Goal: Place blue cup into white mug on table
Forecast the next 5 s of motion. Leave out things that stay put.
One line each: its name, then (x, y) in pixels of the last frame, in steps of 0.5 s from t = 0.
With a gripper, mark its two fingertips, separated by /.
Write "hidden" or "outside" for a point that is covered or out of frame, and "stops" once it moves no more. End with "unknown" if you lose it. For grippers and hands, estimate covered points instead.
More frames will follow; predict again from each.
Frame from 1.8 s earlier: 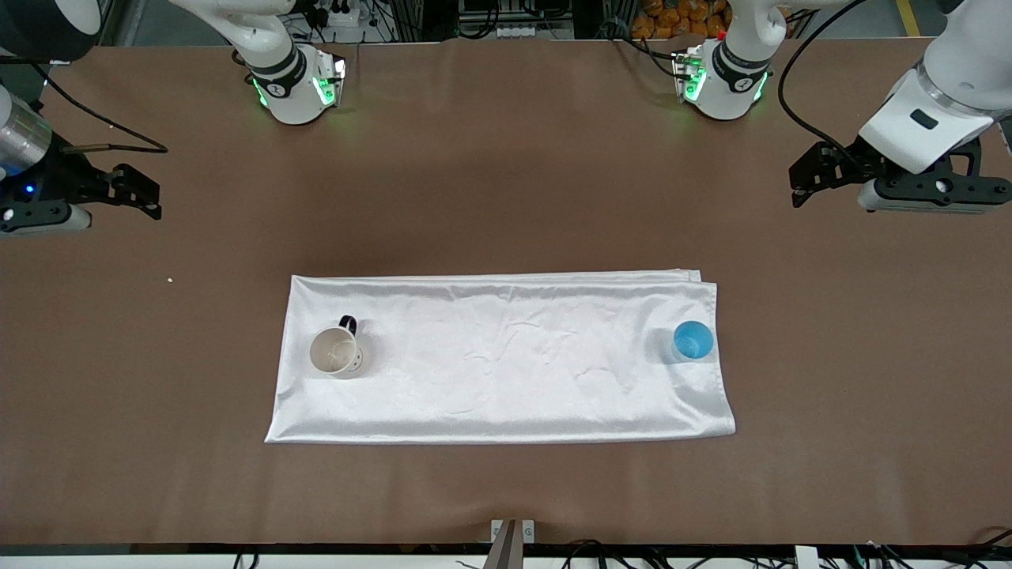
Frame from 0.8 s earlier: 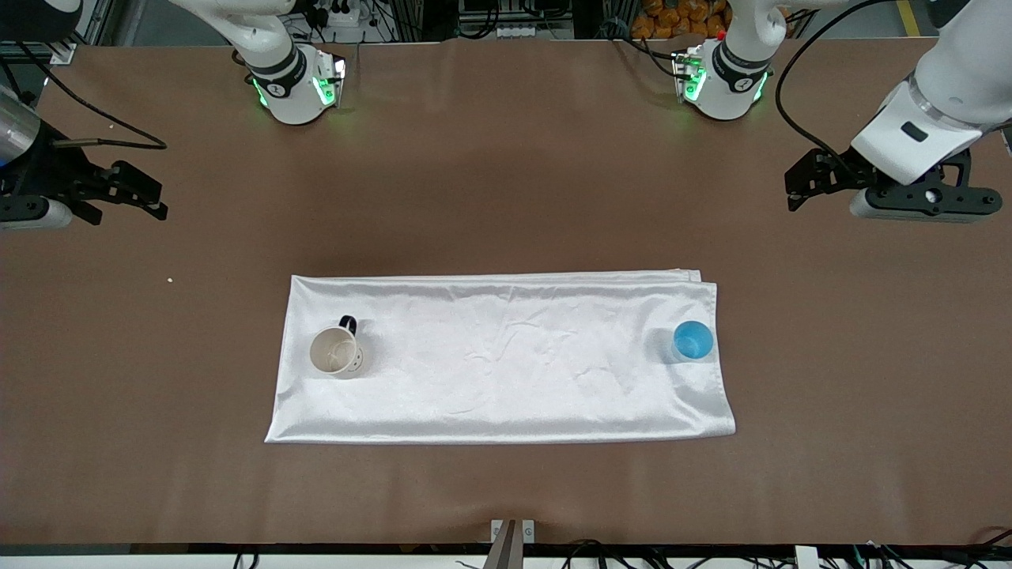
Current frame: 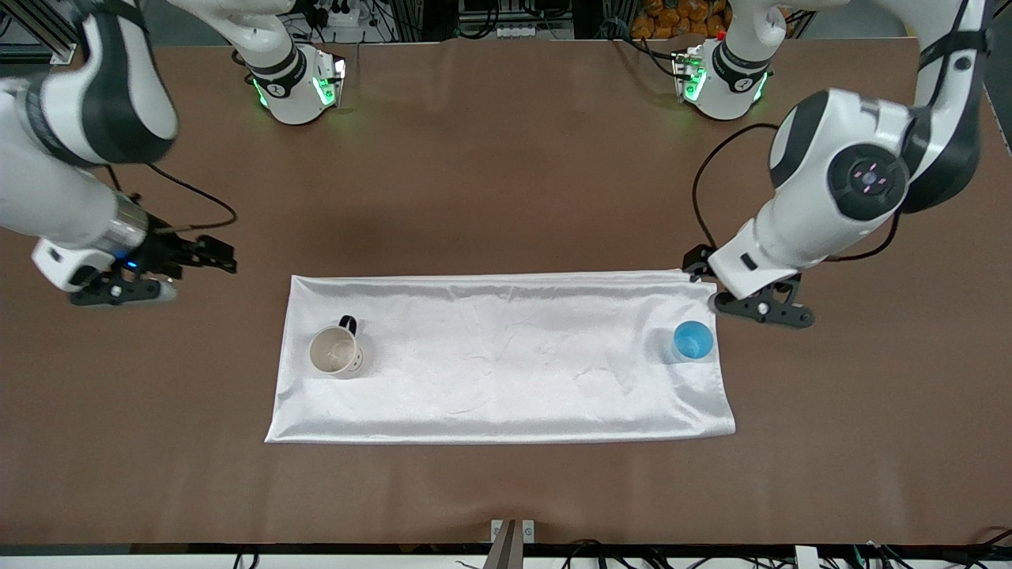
white mug with black handle: (335, 349) (335, 349) (335, 349) (335, 354) (334, 360) (337, 365) (372, 342) (407, 318) (450, 282) (488, 242) (496, 229)
blue cup: (693, 340) (693, 340) (693, 340) hidden hidden hidden hidden hidden (754, 220) (776, 179) (762, 181)
robot's left gripper: (694, 278)/(748, 289) (663, 315)/(712, 326) (657, 326)/(702, 337) (650, 327)/(693, 337) (664, 331)/(678, 335) (672, 334)/(676, 335) (679, 340)/(681, 340) (703, 300)/(706, 300) (740, 193)/(743, 193) (756, 171)/(759, 171) (754, 172)/(758, 172)
robot's right gripper: (182, 273)/(232, 268) (279, 288)/(322, 280) (323, 306)/(364, 300) (322, 334)/(363, 328) (317, 346)/(351, 339) (327, 347)/(331, 346) (340, 338)/(344, 337) (388, 309)/(392, 310) (459, 259)/(463, 260) (508, 206)/(512, 207) (514, 203)/(518, 204)

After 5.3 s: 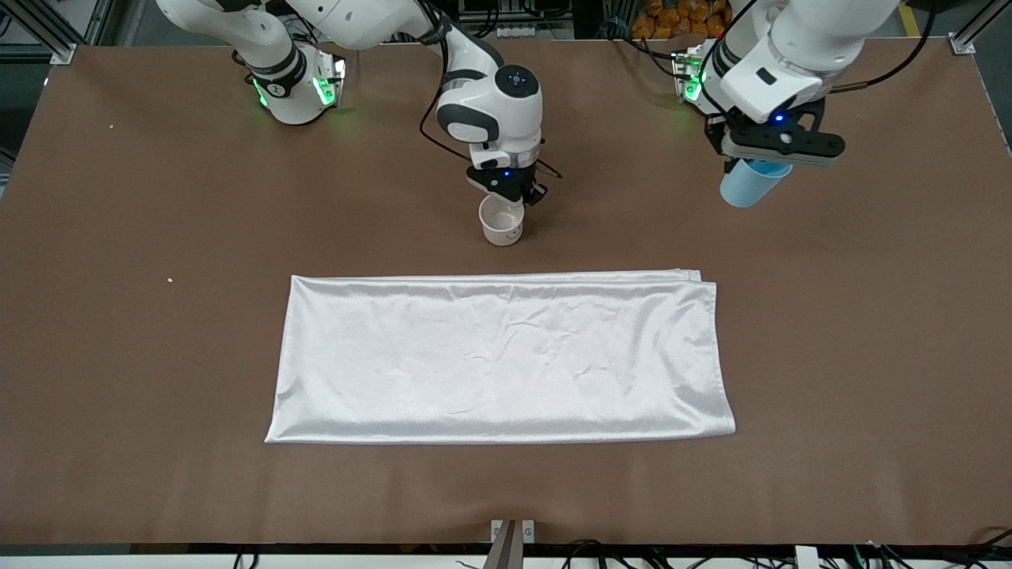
blue cup: (753, 182) (728, 182) (710, 180) (682, 177) (616, 183) (557, 194) (524, 200) (507, 209) (503, 215) stops
robot's left gripper: (727, 169)/(730, 170) (704, 170)/(707, 170) (687, 166)/(690, 167) (662, 163)/(665, 163) (585, 162)/(587, 164) (533, 183)/(535, 185) (505, 187)/(507, 188) (490, 199)/(491, 200) stops
robot's right gripper: (511, 201)/(522, 207) (504, 195)/(537, 214) (507, 195)/(542, 215) (443, 241)/(486, 255) (305, 324)/(353, 328) (230, 334)/(278, 334) (211, 313)/(258, 318) (211, 306)/(260, 312) (215, 307)/(265, 313) (219, 317)/(270, 325) (177, 317)/(230, 320)

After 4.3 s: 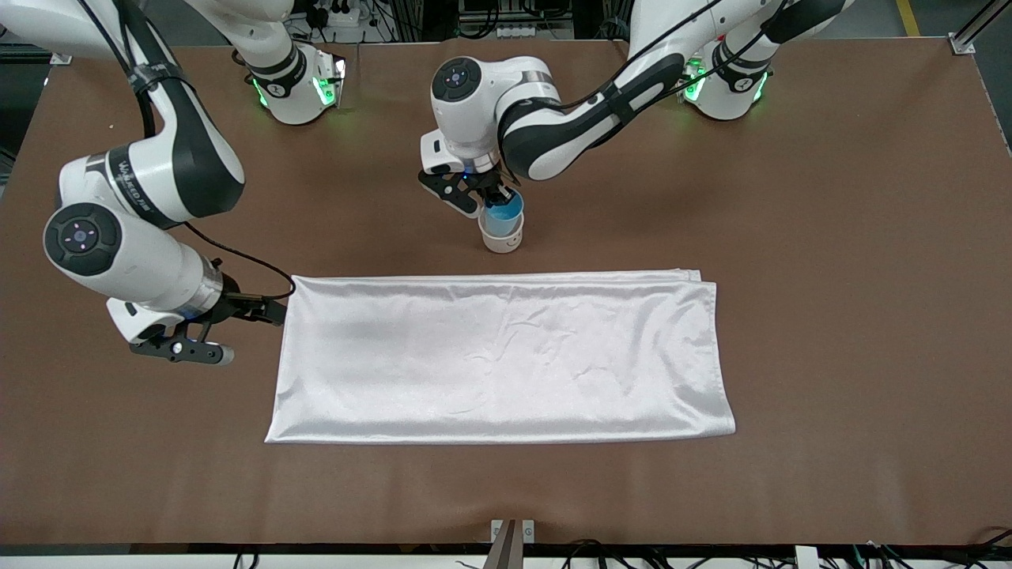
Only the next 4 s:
robot's left gripper: (488, 202)/(489, 203) (487, 200)/(489, 201) (480, 199)/(501, 212) (514, 184)/(554, 207) (595, 175)/(653, 188) (683, 177)/(749, 179) (755, 192)/(823, 196) (793, 208)/(862, 215) (800, 213)/(869, 220)
robot's right gripper: (226, 313)/(277, 320) (194, 320)/(245, 324) (156, 299)/(212, 303) (115, 266)/(174, 268) (92, 244)/(155, 247) (92, 238)/(150, 240) stops

